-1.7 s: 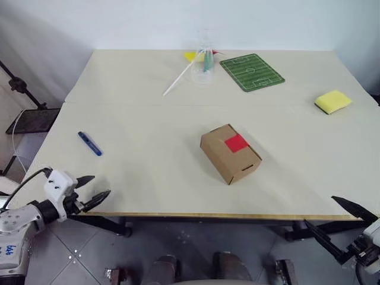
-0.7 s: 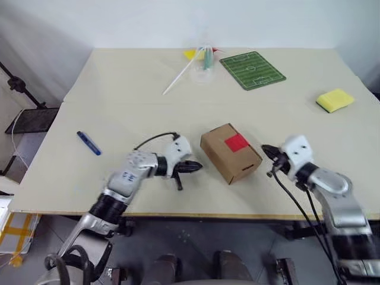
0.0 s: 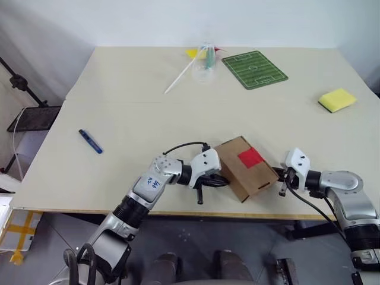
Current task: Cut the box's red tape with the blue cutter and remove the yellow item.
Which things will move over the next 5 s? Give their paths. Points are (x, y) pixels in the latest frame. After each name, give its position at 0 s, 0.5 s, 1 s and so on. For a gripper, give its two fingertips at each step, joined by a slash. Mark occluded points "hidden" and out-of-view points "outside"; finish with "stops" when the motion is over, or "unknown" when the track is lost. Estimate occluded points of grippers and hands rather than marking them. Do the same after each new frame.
blue cutter: (91, 141) (90, 142) (91, 141) (98, 138) hidden hidden hidden (131, 152) (185, 193) (213, 204) (220, 203)
left gripper: (229, 181)/(229, 183) (155, 173)/(168, 183) (80, 172)/(107, 184) (53, 174)/(82, 172) (91, 141)/(110, 137) (97, 143)/(109, 140) (104, 142)/(108, 140) (128, 156)/(130, 157) (174, 190)/(174, 195) (200, 197)/(199, 203) (207, 197)/(206, 203)
right gripper: (270, 169)/(270, 172) (279, 154)/(274, 171) (280, 144)/(269, 172) (261, 153)/(248, 185) (267, 164)/(252, 197) (271, 165)/(253, 197) (275, 165)/(255, 197) (275, 167)/(257, 198) (254, 180)/(243, 205) (238, 186)/(235, 196) (242, 168)/(242, 171)

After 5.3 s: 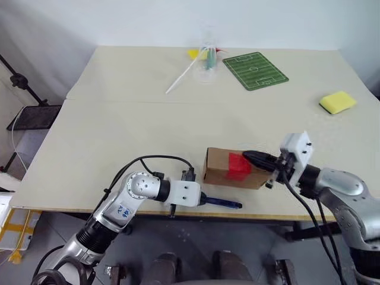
cardboard box with red tape: (239, 169) (245, 144) (246, 147) (244, 150) (245, 150) (246, 151) (247, 151) stops
blue cutter: (220, 202) (221, 201) (222, 199) (220, 198) (220, 199) (222, 200) (225, 201) (225, 201) (225, 201) (220, 173) (226, 178)
left gripper: (207, 196)/(207, 202) (208, 195)/(208, 201) (209, 194)/(209, 200) (207, 194)/(206, 200) (207, 194)/(206, 200) (208, 195)/(207, 200) (209, 195)/(208, 201) (209, 195)/(208, 201) (209, 195)/(208, 201) (204, 169)/(204, 177) (213, 172)/(212, 179)
right gripper: (243, 153)/(242, 155) (261, 122)/(260, 125) (269, 135)/(268, 138) (280, 150)/(280, 152) (258, 187)/(258, 190) (246, 194)/(246, 196) (234, 201)/(234, 203) (226, 202)/(226, 204) (218, 202)/(218, 204) (256, 189)/(248, 199) (230, 173)/(229, 177)

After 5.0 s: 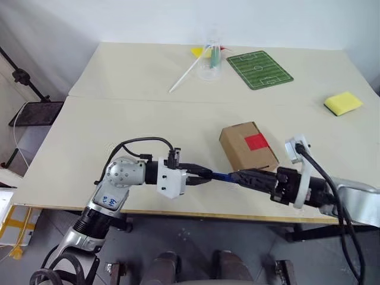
cardboard box with red tape: (249, 151) (249, 151) (248, 151) (249, 151) (254, 151) (252, 149) (254, 149) (256, 149) (257, 151) (258, 155) (259, 160)
blue cutter: (226, 178) (227, 177) (231, 174) (252, 165) (311, 137) (298, 119) (293, 124) (288, 130) (289, 134) (292, 137) (296, 141)
left gripper: (213, 172)/(212, 179) (215, 171)/(214, 178) (200, 162)/(200, 174) (177, 147)/(180, 163) (211, 146)/(211, 149) (250, 128)/(250, 131) (251, 130)/(251, 132) (253, 131)/(253, 133) (254, 134)/(254, 136) (256, 138)/(256, 140) (259, 142)/(259, 144)
right gripper: (230, 173)/(229, 177) (227, 175)/(226, 178) (234, 175)/(234, 178) (261, 167)/(260, 170) (322, 140)/(321, 142) (302, 119)/(302, 122) (297, 124)/(297, 127) (293, 129)/(293, 132) (293, 134)/(293, 137) (297, 137)/(297, 140) (300, 140)/(300, 144)

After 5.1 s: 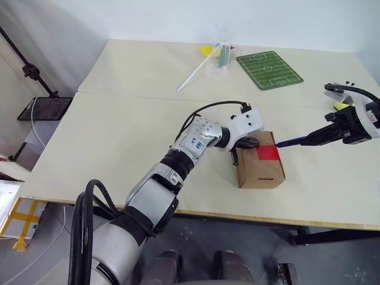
cardboard box with red tape: (259, 160) (258, 163) (258, 163) (259, 164) (258, 164) (255, 160) stops
blue cutter: (296, 141) (296, 145) (296, 145) (284, 160) (295, 137) (298, 120) (274, 132) (274, 127) (279, 117) (261, 123) (240, 140)
left gripper: (259, 142)/(259, 145) (259, 145)/(259, 148) (259, 146)/(259, 148) (260, 147)/(260, 150) (256, 146)/(256, 149) (236, 148)/(236, 150) (234, 171)/(234, 173) (235, 178)/(235, 180) (220, 149)/(220, 154) (222, 124)/(220, 142) (234, 119)/(228, 149)
right gripper: (301, 141)/(301, 144) (302, 147)/(302, 150) (300, 148)/(300, 151) (294, 166)/(293, 169) (303, 144)/(303, 148) (302, 131)/(301, 133) (275, 141)/(273, 144) (278, 136)/(277, 139) (282, 129)/(281, 132) (265, 136)/(265, 138) (244, 151)/(244, 153)

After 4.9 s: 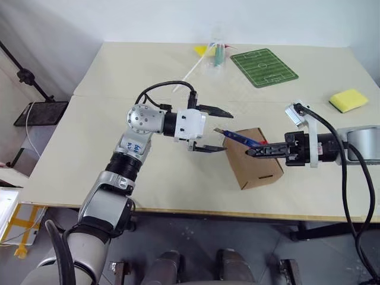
blue cutter: (241, 140) (235, 140) (235, 145) (235, 144) (235, 142) (239, 140) (269, 132) (299, 123) (300, 134) (298, 137) (292, 141)
left gripper: (234, 117)/(228, 148) (235, 126)/(228, 153) (232, 140)/(230, 147) (231, 138)/(230, 145) (230, 136)/(228, 144) (229, 135)/(227, 143) (224, 130)/(223, 135) (218, 125)/(218, 127) (254, 138)/(254, 141) (257, 140)/(257, 142) (258, 140)/(258, 142)
right gripper: (246, 151)/(245, 153) (239, 151)/(239, 153) (238, 154)/(237, 157) (241, 146)/(240, 149) (241, 141)/(241, 144) (246, 140)/(245, 143) (278, 132)/(277, 134) (309, 123)/(309, 125) (305, 134)/(305, 136) (300, 137)/(299, 140) (294, 141)/(294, 144)

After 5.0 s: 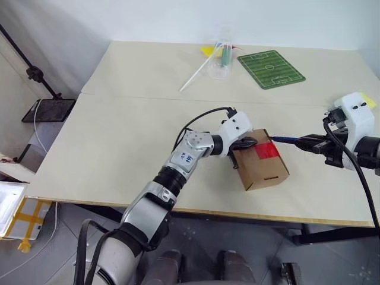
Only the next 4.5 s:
cardboard box with red tape: (259, 159) (259, 161) (258, 164) (261, 166) (261, 167) (259, 167) (254, 167) (250, 164) (246, 163) (242, 162)
blue cutter: (292, 141) (293, 145) (287, 142) (290, 144) (296, 150) (311, 166) (344, 152) (355, 166) (354, 169) (353, 173)
left gripper: (258, 140)/(258, 142) (259, 144)/(259, 146) (259, 148)/(259, 151) (262, 151)/(262, 153) (263, 152)/(263, 154) (260, 152)/(260, 154) (245, 150)/(245, 153) (210, 144)/(210, 147) (216, 156)/(216, 159) (221, 169)/(221, 171)
right gripper: (294, 141)/(294, 144) (297, 145)/(297, 147) (290, 139)/(291, 142) (293, 142)/(294, 145) (304, 151)/(304, 155) (322, 170)/(322, 173) (358, 159)/(357, 161) (349, 174)/(346, 176) (306, 166)/(304, 169) (262, 159)/(261, 162)

